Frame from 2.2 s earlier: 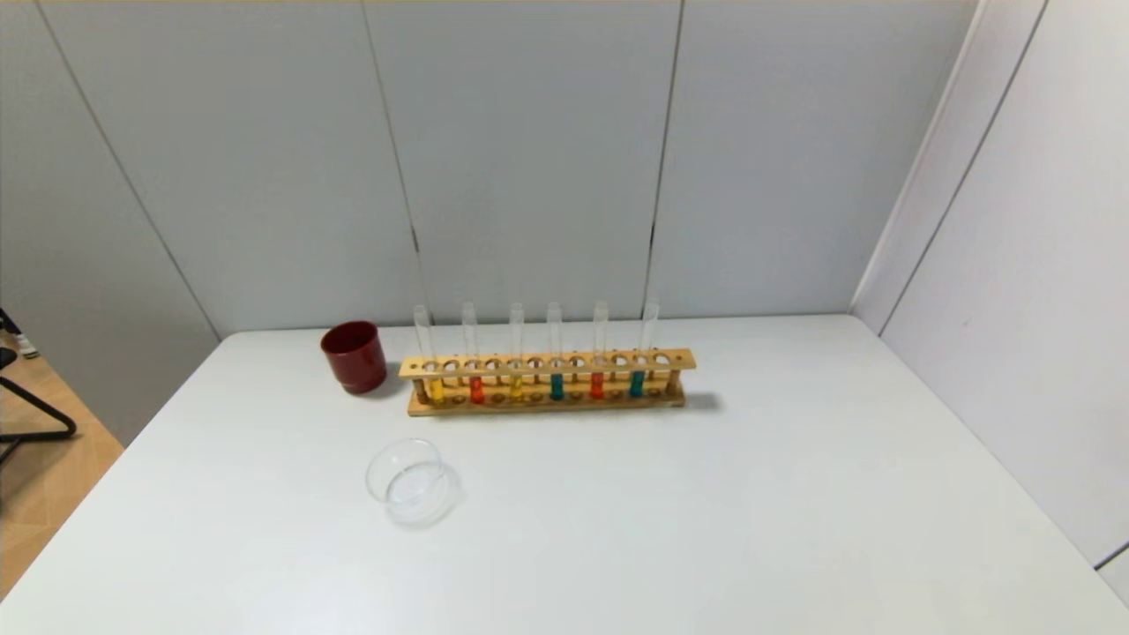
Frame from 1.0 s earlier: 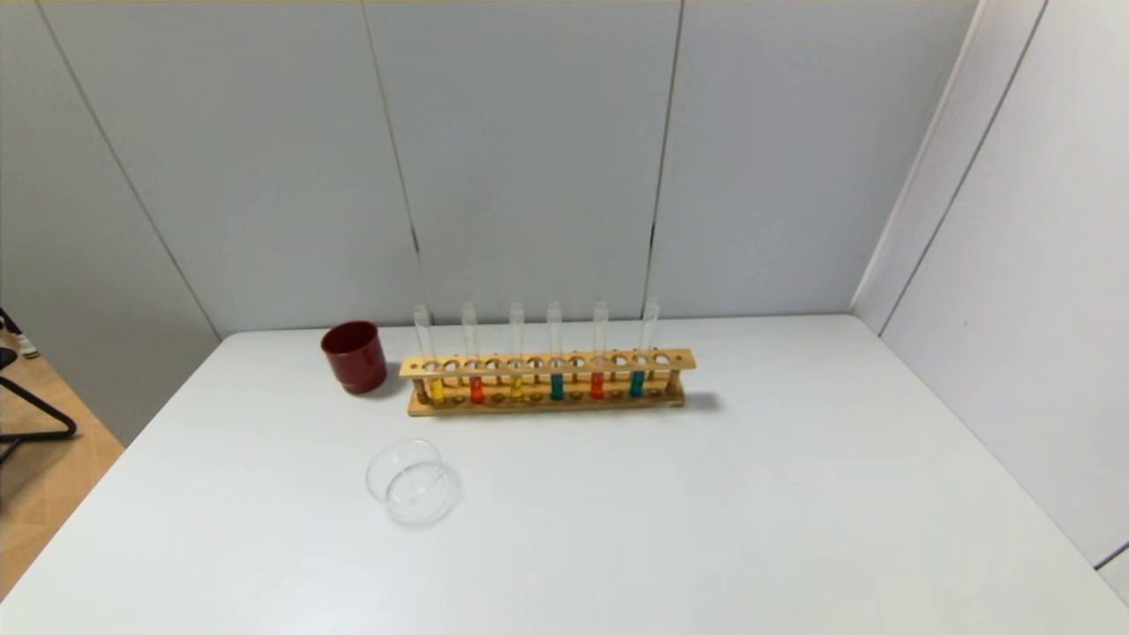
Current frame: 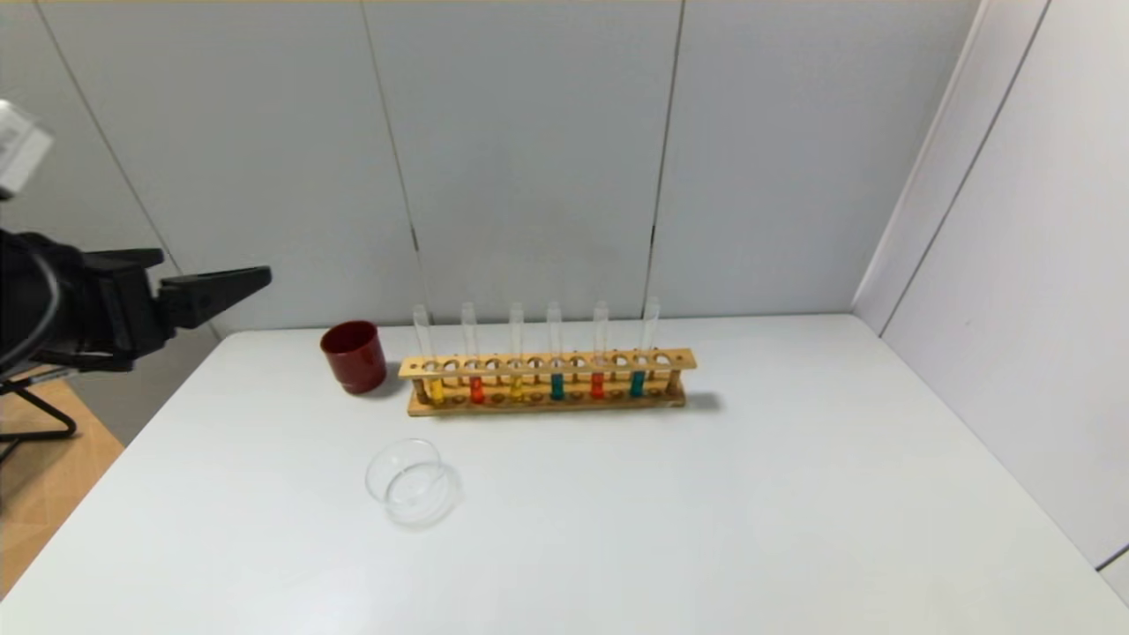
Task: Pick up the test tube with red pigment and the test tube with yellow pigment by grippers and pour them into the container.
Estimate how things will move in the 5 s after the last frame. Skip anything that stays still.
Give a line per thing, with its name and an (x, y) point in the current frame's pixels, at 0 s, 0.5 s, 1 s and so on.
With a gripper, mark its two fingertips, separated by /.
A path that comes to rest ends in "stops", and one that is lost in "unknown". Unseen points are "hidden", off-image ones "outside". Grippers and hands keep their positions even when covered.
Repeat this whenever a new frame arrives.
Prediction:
test tube with yellow pigment: (429, 355) (429, 355) (429, 355) (429, 355) (429, 355) (428, 355) (427, 354) (418, 319) (387, 260) (347, 235) (325, 251)
robot's left gripper: (151, 264)/(248, 277) (292, 283)/(365, 295) (343, 310)/(406, 323) (373, 326)/(431, 340) (393, 330)/(449, 344) (408, 338)/(450, 349) (437, 345)/(446, 348) (433, 319)/(442, 321) (406, 241)/(417, 245) (345, 204)/(357, 209) (292, 253)/(304, 261)

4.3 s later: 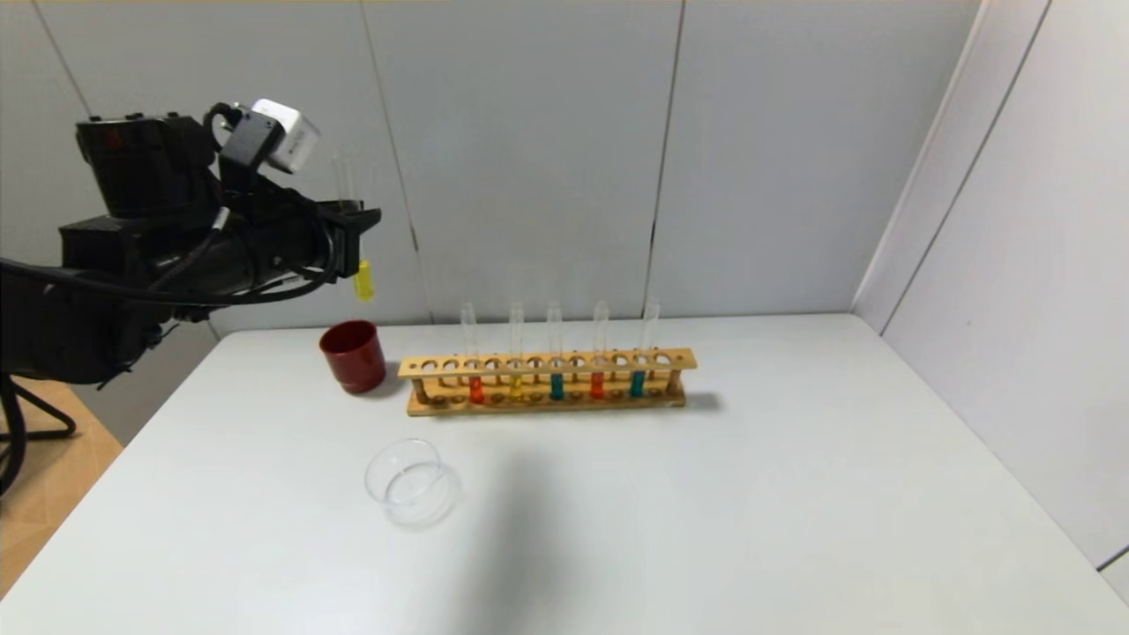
test tube with yellow pigment: (355, 229) (333, 246) (311, 262) (291, 277) (279, 291) (279, 330) (275, 339) (285, 335) (294, 331) (304, 328) (307, 332)
robot's left gripper: (371, 215)/(382, 219) (303, 247)/(316, 253) (304, 251)/(315, 260) (314, 275)/(323, 287) (315, 280)/(321, 294) (325, 329)/(330, 343) (310, 332)/(314, 347) (319, 332)/(321, 347) (322, 306)/(325, 320) (328, 325)/(330, 339) (335, 332)/(337, 346)

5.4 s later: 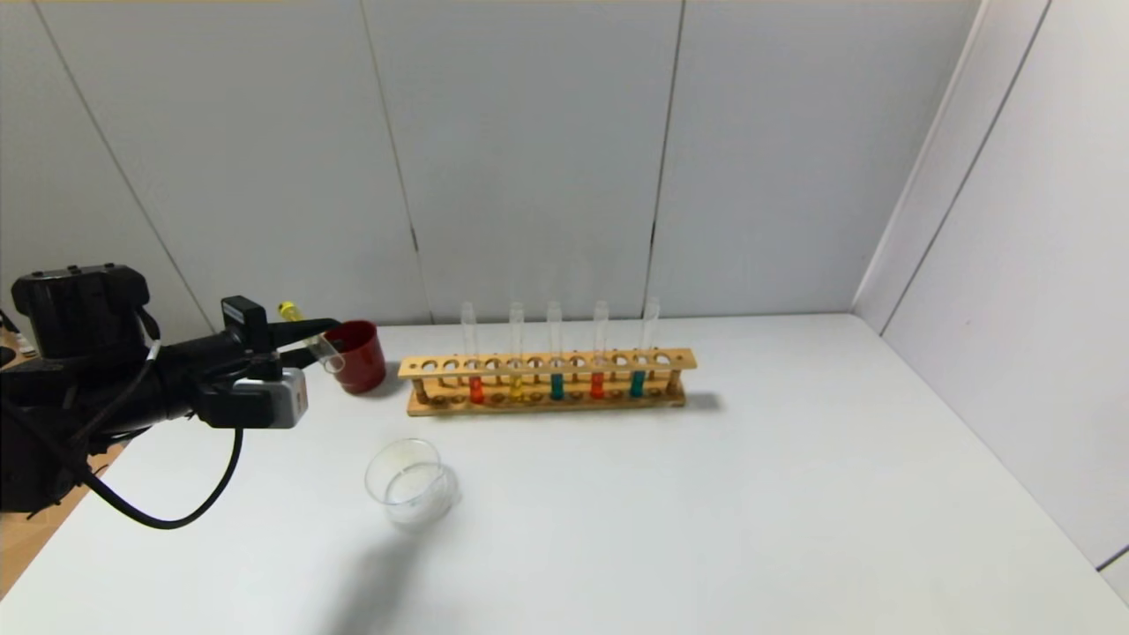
test tube with yellow pigment: (310, 335) (312, 337) (314, 339) (316, 340) (320, 339) (327, 340) (338, 346) (345, 345) stops
robot's left gripper: (335, 332)/(337, 346) (339, 337)/(340, 350) (340, 338)/(341, 351) (342, 340)/(342, 352) (345, 339)/(345, 351) (348, 337)/(347, 349) (360, 343)/(359, 354) (366, 341)/(364, 353) stops

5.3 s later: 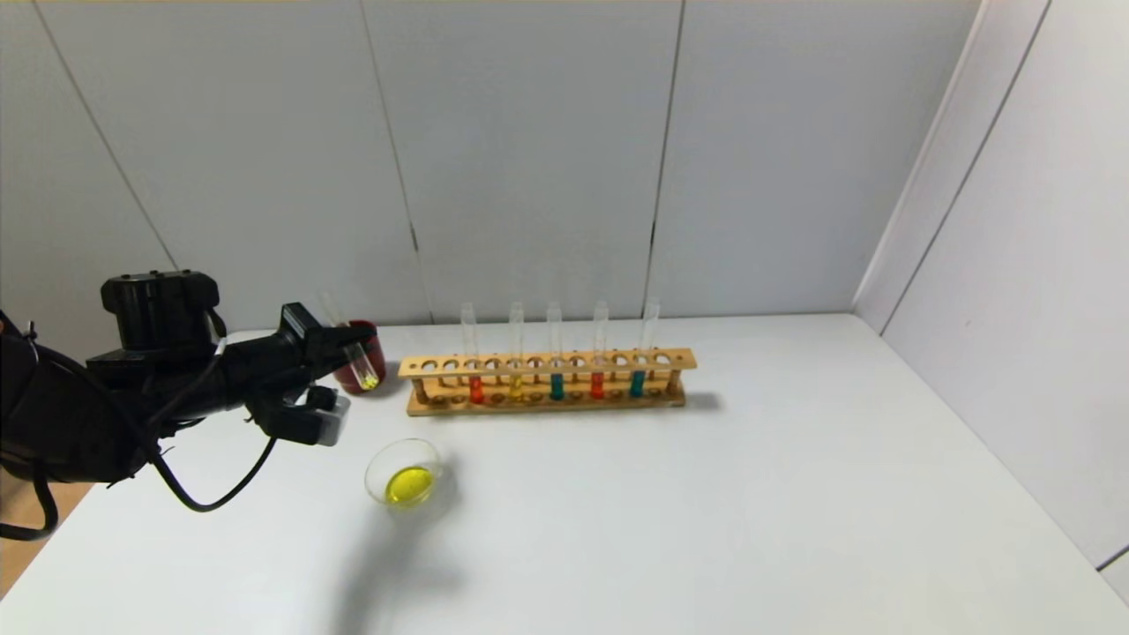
test tube with yellow pigment: (349, 340) (352, 341) (360, 342) (358, 336) (362, 331) (362, 322) (360, 314) (357, 305) (354, 292) (341, 268) (317, 235)
robot's left gripper: (371, 339)/(369, 350) (372, 340)/(370, 351) (380, 346)/(378, 356) (379, 337)/(377, 347) (383, 336)/(380, 344) (384, 326)/(380, 334) (383, 320)/(379, 327) (380, 314)/(376, 320) (379, 303)/(374, 309) (371, 291)/(367, 298) (304, 260)/(305, 274)

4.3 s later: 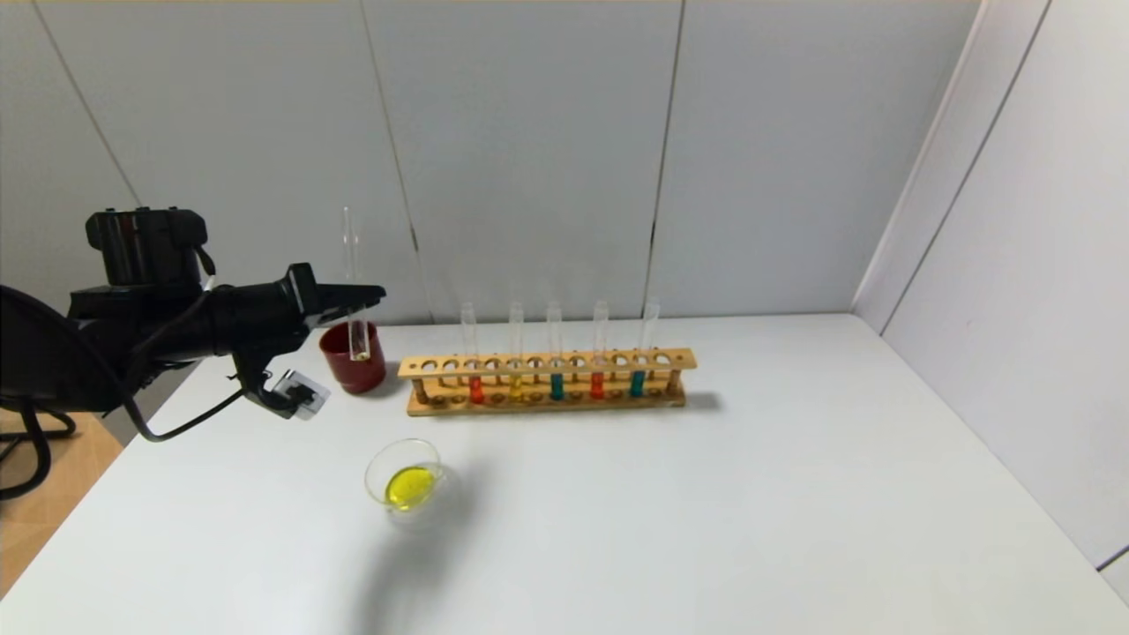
test tube with yellow pigment: (353, 284) (328, 250) (304, 217) (297, 211) (312, 251) (328, 276) (334, 296) (343, 312) (351, 332) stops
robot's left gripper: (378, 297)/(374, 303) (337, 275)/(334, 286) (289, 209)/(296, 222) (313, 206)/(325, 210) (319, 228)/(330, 230) (334, 253)/(344, 254) (342, 274)/(352, 276) (339, 277)/(363, 281) (324, 262)/(384, 272) (305, 184)/(376, 202) (305, 255)/(377, 280)

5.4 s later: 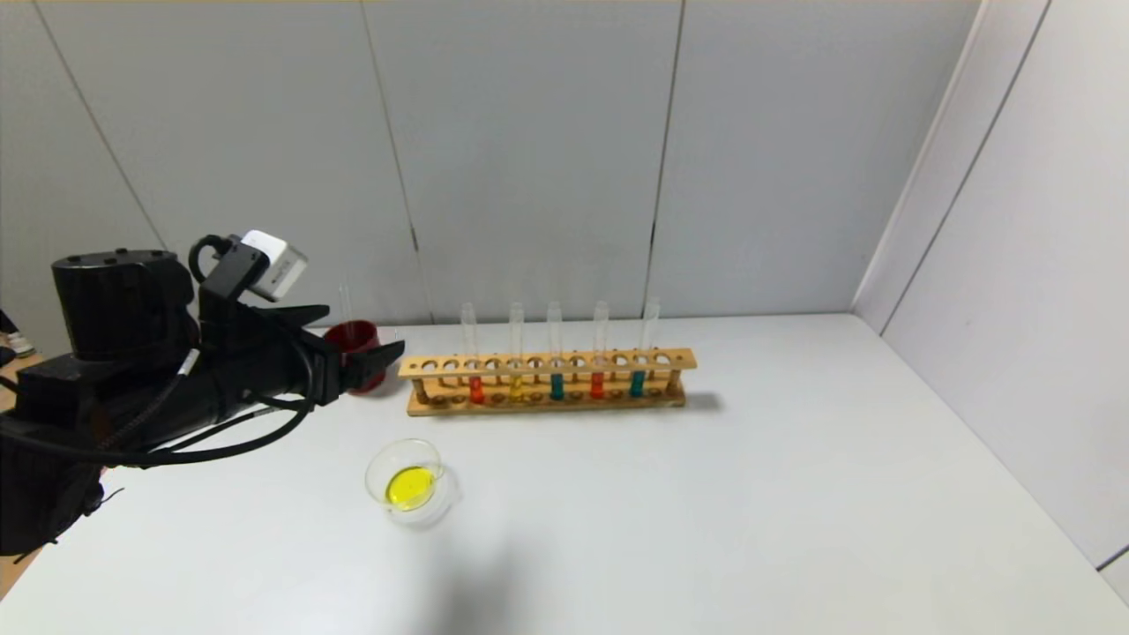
test tube with red pigment: (473, 353) (473, 353) (473, 353) (473, 353) (473, 353) (473, 353) (473, 353) (471, 352) (465, 333) (444, 279) (425, 229)
robot's left gripper: (329, 317)/(397, 347) (368, 327)/(431, 359) (405, 334)/(463, 364) (424, 329)/(480, 354) (430, 322)/(485, 344) (437, 318)/(491, 340) (444, 317)/(489, 334) (471, 320)/(480, 323) (469, 303)/(478, 306) (458, 243)/(468, 247) (430, 187)/(442, 193)

